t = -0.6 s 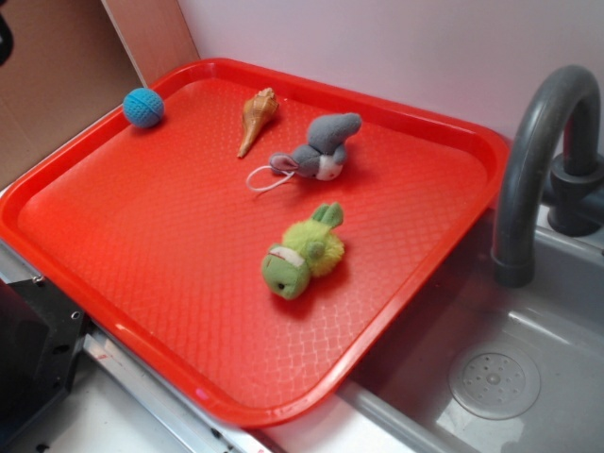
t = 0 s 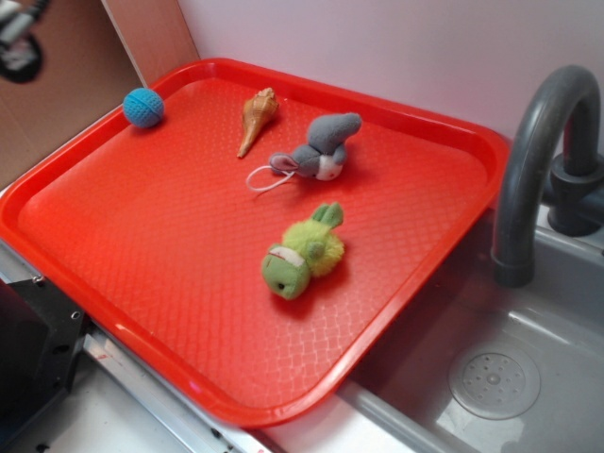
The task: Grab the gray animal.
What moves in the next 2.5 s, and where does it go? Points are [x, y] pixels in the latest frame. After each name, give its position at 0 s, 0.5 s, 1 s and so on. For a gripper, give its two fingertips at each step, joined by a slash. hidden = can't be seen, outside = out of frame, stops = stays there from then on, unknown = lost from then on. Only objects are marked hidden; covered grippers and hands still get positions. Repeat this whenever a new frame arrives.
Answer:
gray plush mouse: [319, 149] [319, 149] [319, 149] [321, 149] [328, 151] [300, 144]
robot's right gripper: outside/[32, 69] [152, 105]/[207, 115] [265, 121]/[309, 136] [324, 121]/[368, 139] [348, 149]/[379, 164] [307, 118]/[340, 127]

